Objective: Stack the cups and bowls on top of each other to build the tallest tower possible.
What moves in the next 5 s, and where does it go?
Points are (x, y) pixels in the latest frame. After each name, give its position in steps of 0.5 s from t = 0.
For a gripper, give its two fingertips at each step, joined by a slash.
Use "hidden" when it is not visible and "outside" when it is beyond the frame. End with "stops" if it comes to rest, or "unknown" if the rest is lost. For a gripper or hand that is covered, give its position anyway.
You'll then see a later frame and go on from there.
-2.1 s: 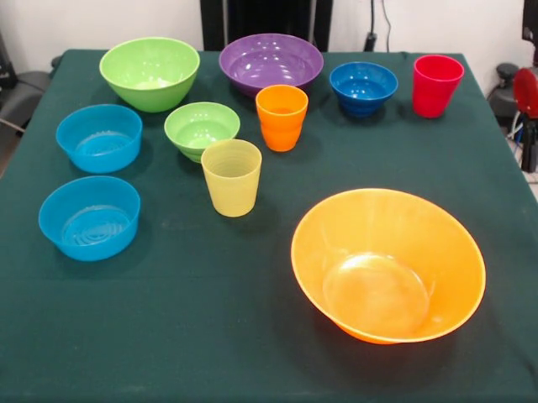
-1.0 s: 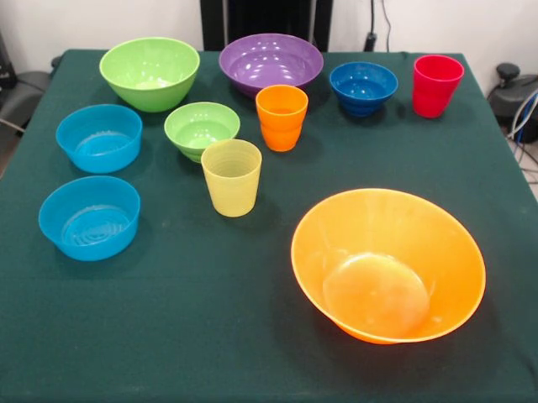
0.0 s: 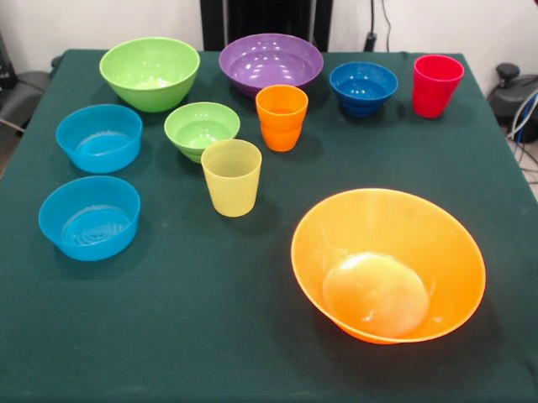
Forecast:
gripper: outside outside outside/(514, 273) outside/(514, 266) outside/(506, 268) (520, 261)/(486, 254) (488, 239)/(463, 228) (467, 240)/(445, 231) (444, 243)/(424, 235) (446, 242)/(426, 233) (453, 240)/(431, 231)

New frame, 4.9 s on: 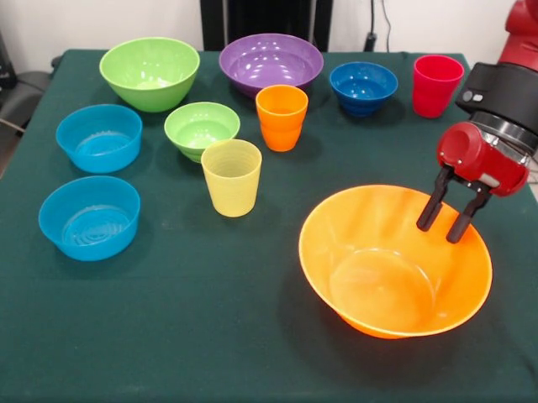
gripper: (452, 240)/(431, 231) (460, 239)/(438, 230) (476, 236)/(452, 226) (487, 231)/(461, 220) (518, 241)/(495, 233) outside/(536, 251) outside outside outside outside outside

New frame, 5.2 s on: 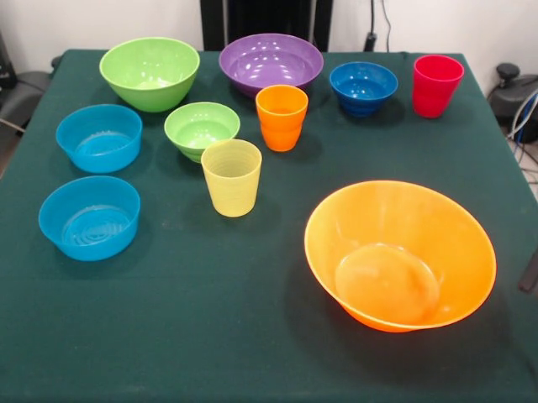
gripper: outside (529, 310)/(515, 304) outside/(523, 304) (526, 287)/(509, 280) (502, 268)/(485, 262) (449, 256)/(428, 251) (429, 247)/(408, 243) (456, 241)/(437, 238) (485, 232)/(467, 228) (490, 228)/(471, 224) (493, 227)/(474, 223)

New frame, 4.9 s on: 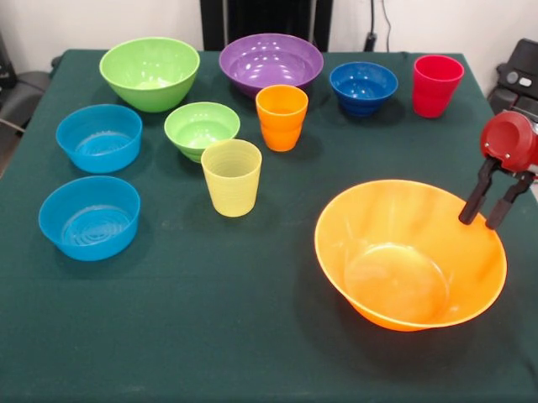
large orange bowl: (410, 254) (410, 254) (410, 254) (410, 254) (410, 254) (410, 254) (411, 254) (418, 253) (425, 253) (429, 257) (431, 260)
gripper: (493, 227)/(473, 223) (497, 226)/(478, 222) (499, 227)/(479, 223) (517, 241)/(497, 238) outside/(525, 261) (530, 270)/(514, 263) (497, 241)/(482, 230) (497, 233)/(476, 223) (500, 231)/(477, 221) (498, 228)/(475, 218) (494, 224)/(472, 214)

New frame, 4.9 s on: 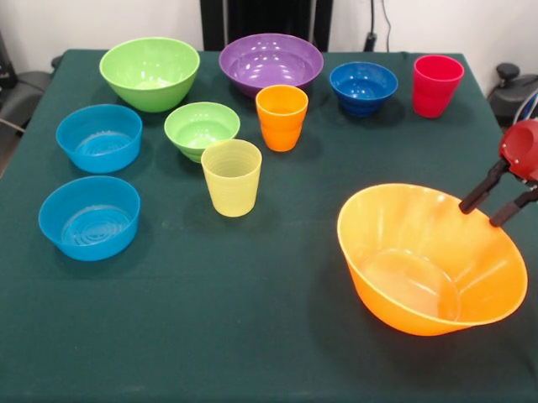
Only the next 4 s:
large orange bowl: (430, 259) (431, 261) (427, 261) (441, 231) (443, 225) stops
gripper: (495, 224)/(472, 214) (494, 223)/(471, 213) (494, 224)/(471, 214) (523, 261)/(498, 252) outside/(515, 299) (497, 297)/(462, 287) (474, 284)/(441, 274) (474, 279)/(442, 270) (471, 272)/(439, 264)

